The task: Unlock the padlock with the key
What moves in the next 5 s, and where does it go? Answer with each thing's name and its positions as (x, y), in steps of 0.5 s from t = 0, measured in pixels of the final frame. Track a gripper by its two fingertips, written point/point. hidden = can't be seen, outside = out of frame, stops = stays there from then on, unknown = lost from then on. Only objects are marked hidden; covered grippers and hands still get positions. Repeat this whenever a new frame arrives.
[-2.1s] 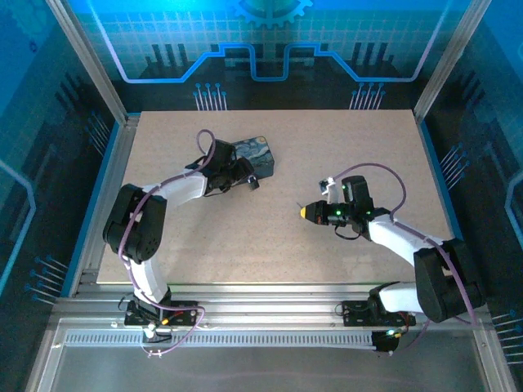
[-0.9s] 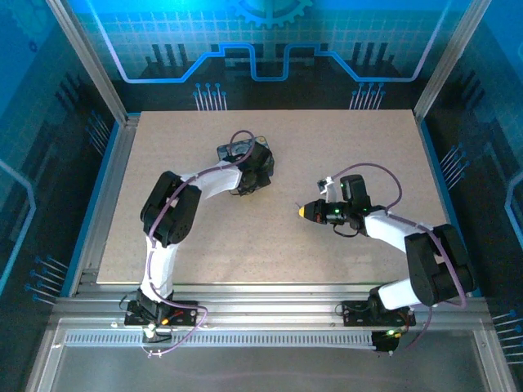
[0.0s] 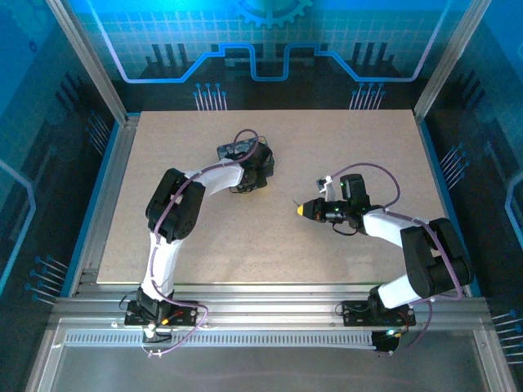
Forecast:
blue painted tin box: (246, 160) (246, 160) (261, 169) (269, 173) stops
small black padlock: (253, 182) (253, 182) (265, 188) (272, 190) (276, 190) (276, 190) (276, 190) (277, 190) (277, 189) (277, 186) (275, 184)
small silver keys on ring: (297, 205) (297, 205) (293, 207) (289, 203) (287, 201) (286, 199) (285, 198) (284, 197) (284, 195) (282, 191) (281, 189)
robot's left gripper: (246, 186)/(257, 182) (249, 185)/(256, 183) (266, 189)/(271, 185) (275, 192)/(279, 187) (277, 191)/(281, 186) (278, 192)/(282, 186) (278, 192)/(281, 187) (278, 192)/(282, 187) (278, 192)/(282, 187) (279, 188)/(282, 183) (276, 187)/(280, 181)
robot's right gripper: (300, 210)/(300, 210) (299, 211)/(299, 211) (295, 212)/(295, 212) (293, 207)/(293, 207) (289, 205)/(289, 205) (288, 204)/(288, 204) (288, 203)/(288, 203) (287, 201)/(287, 201) (287, 200)/(287, 200) (285, 195)/(285, 195) (283, 194)/(283, 194)

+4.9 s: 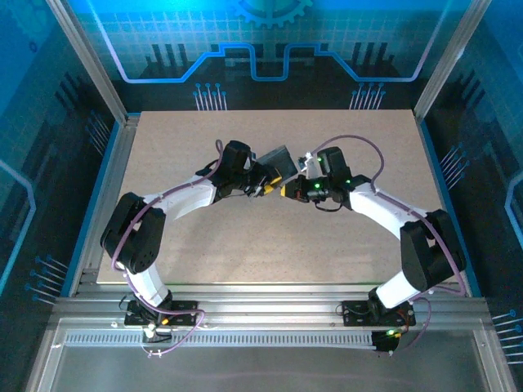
blue painted tin box: (270, 170) (269, 171) (268, 173) (266, 175) (265, 175) (265, 175) (273, 172) (283, 171) (280, 174) (275, 176) (274, 176)

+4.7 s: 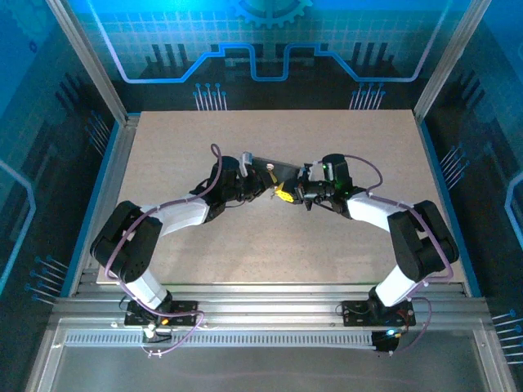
small black padlock: (273, 185) (273, 185) (274, 187) (276, 194) (276, 194) (276, 194) (276, 194) (275, 192) (275, 194) (271, 201) (272, 200)
small silver keys on ring: (275, 192) (276, 191) (277, 193) (278, 201) (279, 202) (279, 202) (279, 202) (278, 199) (279, 201) (275, 207) (275, 206)
robot's left gripper: (274, 183)/(276, 182) (273, 181)/(275, 180) (275, 184)/(276, 182) (274, 192)/(275, 190) (275, 192)/(276, 191) (275, 192)/(276, 190) (275, 192)/(276, 191) (275, 189)/(276, 188) (274, 192)/(275, 190) (271, 199)/(272, 197) (272, 197)/(273, 195)
robot's right gripper: (277, 190)/(277, 190) (275, 188)/(275, 188) (276, 187)/(279, 191) (287, 176)/(290, 179) (282, 198)/(285, 198) (282, 203)/(286, 203) (280, 204)/(281, 204) (278, 200)/(278, 200) (280, 197)/(282, 198) (291, 210)/(296, 207) (275, 203)/(280, 206)

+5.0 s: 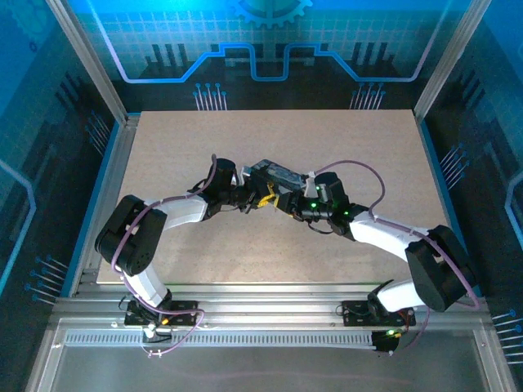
robot's right gripper: (275, 203)/(280, 206) (273, 202)/(275, 204) (271, 204)/(273, 208) (276, 210)/(278, 214) (275, 206)/(276, 211) (272, 201)/(272, 203) (269, 199)/(270, 203) (285, 207)/(292, 211) (294, 218)/(298, 212) (280, 215)/(283, 207) (280, 213)/(283, 206)

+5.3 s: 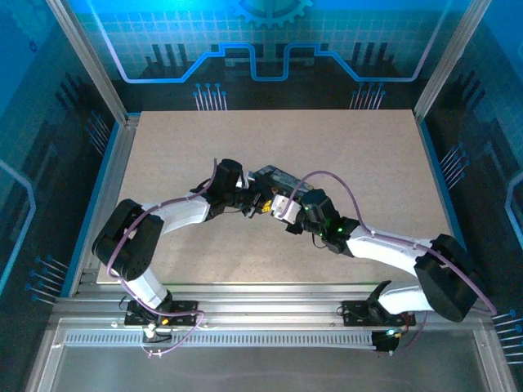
blue painted tin box: (282, 192) (281, 188) (281, 189) (297, 183) (305, 180) (306, 180) (306, 179) (308, 177) (311, 174) stops
small black padlock: (274, 205) (276, 198) (276, 199) (301, 200) (313, 205) (315, 208) (315, 206) (319, 203) (323, 199) (323, 196) (322, 194)
small silver keys on ring: (277, 212) (279, 203) (279, 207) (305, 208) (314, 214) (314, 219) (315, 218) (317, 216) (322, 211) (319, 206) (317, 203)
robot's left gripper: (276, 203)/(278, 201) (276, 196)/(277, 194) (276, 197)/(277, 195) (267, 204)/(276, 192) (252, 187)/(266, 180) (258, 176)/(274, 172) (261, 170)/(278, 167) (262, 168)/(279, 166) (261, 176)/(277, 174) stops
robot's right gripper: (279, 209)/(281, 205) (280, 201)/(280, 201) (282, 202)/(282, 202) (308, 200)/(308, 200) (322, 208)/(325, 209) (320, 211)/(329, 213) (311, 208)/(322, 210) (314, 206)/(320, 208) (324, 196)/(327, 200) (332, 182)/(336, 188) (322, 189)/(331, 197)

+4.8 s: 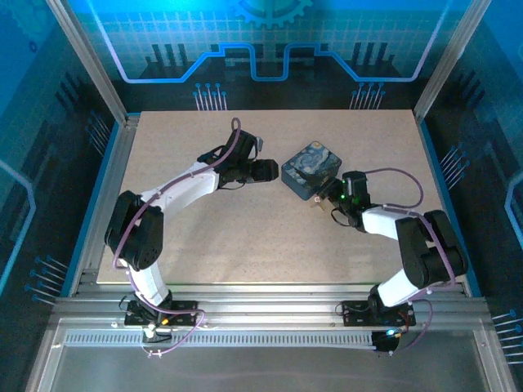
blue painted tin box: (311, 171) (311, 171) (311, 171) (303, 176) (287, 206) (288, 207) (273, 209) (259, 212) stops
small black padlock: (322, 194) (322, 194) (322, 194) (320, 194) (312, 211) (312, 212) (298, 215) (285, 218) (282, 219) (283, 220) hidden
small silver keys on ring: (317, 203) (317, 203) (317, 203) (317, 204) (317, 217) (317, 219) (306, 223) (294, 228) (292, 229) hidden hidden
robot's left gripper: (258, 174)/(275, 173) (258, 172)/(276, 172) (254, 176)/(272, 176) (252, 174)/(271, 174) (246, 180)/(265, 180) (244, 189)/(262, 189) (245, 190)/(263, 189) (233, 189)/(252, 187) (230, 193)/(249, 191) (230, 197)/(248, 196) (231, 197)/(249, 196)
robot's right gripper: (327, 185)/(335, 193) (328, 178)/(339, 185) (337, 145)/(350, 152) (310, 148)/(319, 150) (276, 173)/(285, 173) (295, 171)/(307, 170) (289, 211)/(301, 210) (265, 219)/(277, 218) (284, 219)/(299, 217) (282, 228)/(297, 224) (280, 224)/(295, 220)

